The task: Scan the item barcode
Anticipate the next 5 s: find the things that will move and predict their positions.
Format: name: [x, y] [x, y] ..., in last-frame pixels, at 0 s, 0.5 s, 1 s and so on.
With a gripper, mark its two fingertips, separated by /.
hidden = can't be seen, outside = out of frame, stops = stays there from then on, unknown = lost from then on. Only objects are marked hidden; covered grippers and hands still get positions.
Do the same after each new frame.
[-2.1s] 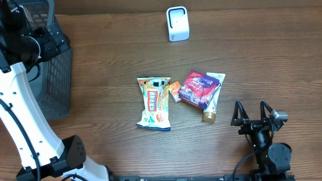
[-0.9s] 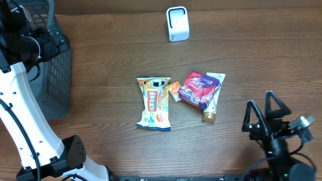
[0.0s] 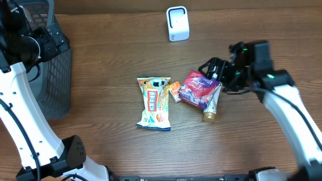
purple and pink pack: [199, 89] [198, 88] [197, 88] [197, 88] [195, 89] [192, 88] [189, 85] [177, 100] [184, 100] [184, 100] [187, 99]
robot's right gripper: [199, 71]/[217, 80] [202, 88]/[221, 100] [200, 88]/[219, 100] [198, 86]/[216, 96] [198, 87]/[208, 93] [200, 89]/[201, 90] [198, 84]/[198, 84] [187, 97]/[190, 96] [189, 98]/[210, 91] [153, 106]/[163, 98] [160, 111]/[178, 99]

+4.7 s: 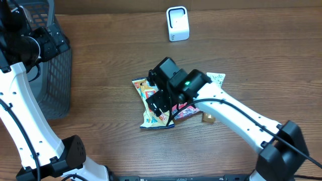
purple and pink pack: [184, 100] [189, 98] [184, 95] [176, 91] [167, 87] [181, 108] [194, 105] stops
robot's right gripper: [151, 108]/[170, 95] [168, 111]/[184, 100] [180, 103]/[183, 100] [176, 99]/[176, 99] [164, 86]/[164, 86] [185, 100]/[189, 102] [210, 94]/[218, 97] [203, 92]/[223, 98] [202, 91]/[222, 96] [202, 89]/[220, 95] [201, 89]/[220, 96]

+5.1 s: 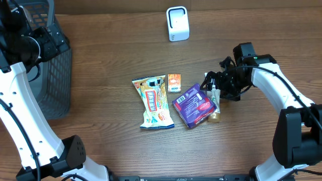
purple and pink pack: [194, 105] [188, 106] [186, 107] [186, 107] [204, 101] [226, 95] [249, 88] [269, 101] [251, 108] [229, 108] [215, 105]
white tube with gold cap: [214, 96] [212, 96] [214, 96] [215, 96] [215, 96] [215, 96] [215, 96] [215, 96] [215, 96] [210, 95] [207, 94]
robot's right gripper: [201, 90]/[220, 97] [194, 98]/[209, 102] [199, 103]/[199, 103] [194, 93]/[205, 96] [189, 109]/[203, 112] [204, 98]/[204, 98] [261, 81]/[262, 82] [283, 100]/[283, 100] [260, 104]/[262, 105] [232, 106]/[238, 107] [189, 95]/[203, 98]

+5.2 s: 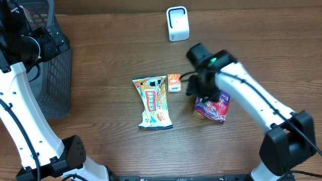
purple and pink pack: [213, 103] [213, 101] [213, 101] [212, 101] [214, 95] [218, 64] [202, 33] [188, 15] [182, 18] [223, 25] [300, 54]
robot's right gripper: [192, 95]/[209, 99] [226, 83]/[249, 95] [226, 96]/[237, 108] [220, 100]/[225, 109] [222, 103]/[222, 103] [232, 57]/[232, 57] [198, 31]/[198, 31] [198, 19]/[198, 19] [192, 23]/[192, 23] [230, 21]/[230, 21] outside

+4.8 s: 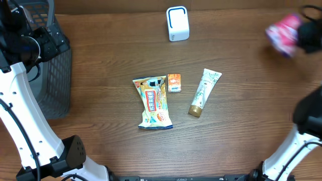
purple and pink pack: [285, 35] [321, 82] [321, 86] stops
white tube with gold cap: [204, 92] [204, 92] [204, 92] [204, 92] [205, 92] [208, 93] [209, 87] [203, 51] [184, 29] [172, 28] [195, 30]
robot's right gripper: [301, 44]/[301, 44] outside [318, 48]/outside [219, 64]/[233, 72] [197, 96]/[212, 98] [205, 97]/[212, 98] [208, 98]/[214, 100] [201, 66]/[204, 66] [175, 15]/[177, 15] [168, 30]/[169, 31] [174, 34]/[176, 36]

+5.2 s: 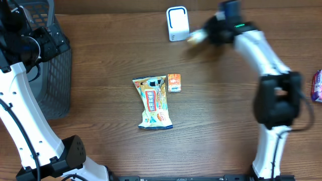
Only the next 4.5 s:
white tube with gold cap: [207, 30] [301, 69] [321, 90] [321, 108] [321, 104] stops
small orange packet: [174, 83] [174, 83] [174, 83] [174, 83] [174, 83] [174, 83] [174, 83] [174, 83] [174, 83] [183, 82]
robot's right gripper: [210, 29]/[211, 31] outside outside outside outside [289, 46]/[296, 60] [190, 57]/[208, 62] [175, 80]/[186, 82] [179, 84]/[188, 87] [204, 81]/[216, 85]

